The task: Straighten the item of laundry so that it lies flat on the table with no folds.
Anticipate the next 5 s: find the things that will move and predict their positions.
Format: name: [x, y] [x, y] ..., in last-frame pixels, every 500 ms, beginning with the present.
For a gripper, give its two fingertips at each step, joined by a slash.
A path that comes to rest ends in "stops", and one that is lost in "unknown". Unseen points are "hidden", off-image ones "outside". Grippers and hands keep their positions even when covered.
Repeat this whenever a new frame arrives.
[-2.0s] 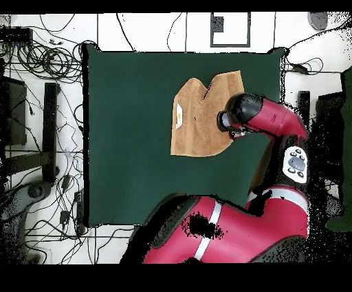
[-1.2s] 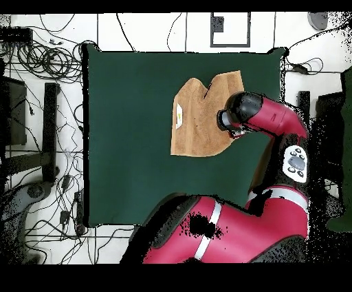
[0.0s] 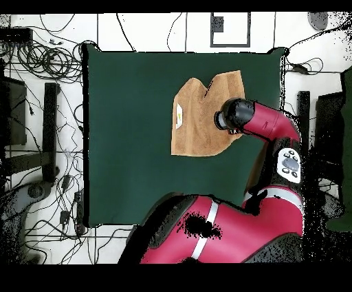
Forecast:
tan towel: [207, 115] [207, 115] [207, 115] [207, 115] [207, 116] [206, 119] [205, 123] [203, 125] [201, 127] [201, 131] [201, 138]
gripper: [232, 117]/[234, 127] [232, 117]/[234, 127] [232, 117]/[234, 127] [232, 120]/[232, 120] [231, 121]/[231, 121] [229, 128]/[229, 128] [228, 138]/[228, 138] [224, 142]/[224, 142] [220, 143]/[220, 143] [216, 152]/[216, 152] [216, 163]/[216, 163]

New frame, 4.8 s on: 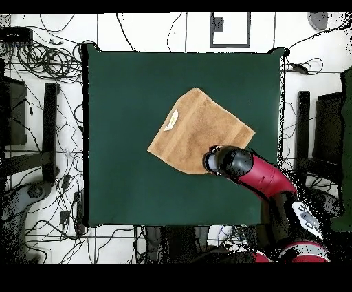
tan towel: [201, 135] [202, 142] [203, 147] stops
gripper: [216, 159]/[216, 159] [216, 170]/[216, 170] [217, 175]/[217, 175] [215, 172]/[217, 179] [213, 170]/[215, 180] [214, 169]/[216, 178] [215, 166]/[217, 176] [215, 166]/[218, 175] [215, 165]/[219, 175] stops

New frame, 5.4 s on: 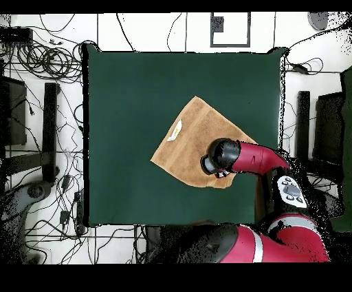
tan towel: [204, 145] [204, 145] [204, 145] [205, 144] [206, 141] [207, 138] [209, 135] [212, 130] stops
gripper: [215, 163]/[220, 172] [215, 163]/[220, 172] [215, 163]/[220, 172] [216, 162]/[220, 171] [217, 158]/[222, 167] [219, 154]/[224, 163] [224, 146]/[229, 155] [231, 138]/[235, 147] [230, 139]/[234, 149] [216, 142]/[220, 151] [193, 144]/[197, 154]

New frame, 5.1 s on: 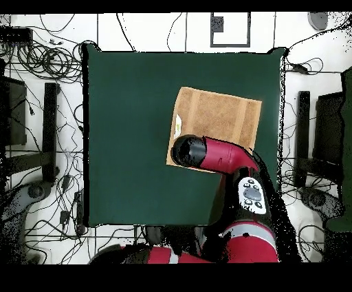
gripper: [195, 145]/[199, 154] [209, 147]/[212, 157] [216, 142]/[219, 152] [225, 142]/[228, 152] [227, 142]/[229, 152] [228, 143]/[230, 153] [225, 149]/[227, 159] [214, 159]/[215, 169] [212, 158]/[212, 168] [205, 157]/[205, 167] [202, 155]/[202, 165]

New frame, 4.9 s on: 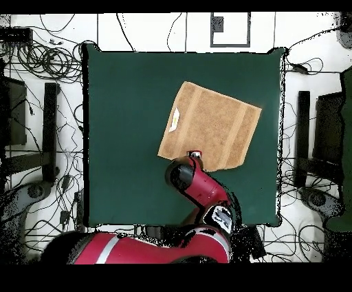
tan towel: [208, 127] [208, 127] [208, 126] [209, 124] [209, 119] [208, 112] [207, 109] [207, 109] [205, 110] [201, 112] [198, 113]
gripper: [201, 155]/[201, 165] [202, 154]/[202, 164] [202, 154]/[201, 163] [201, 150]/[200, 160] [199, 139]/[196, 148] [196, 130]/[194, 140] [195, 127]/[192, 136] [194, 127]/[190, 136] [190, 128]/[186, 137] [182, 130]/[179, 139] [175, 129]/[172, 139]

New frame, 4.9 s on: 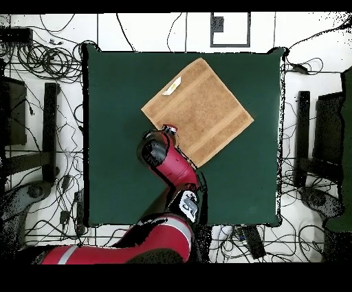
gripper: [175, 129]/[172, 139] [174, 129]/[171, 139] [153, 135]/[151, 145] [134, 147]/[132, 156] [136, 155]/[136, 155] [142, 153]/[142, 153] [143, 152]/[143, 152] [144, 152]/[144, 152] [150, 149]/[150, 149] [159, 132]/[159, 132] [149, 115]/[149, 115]

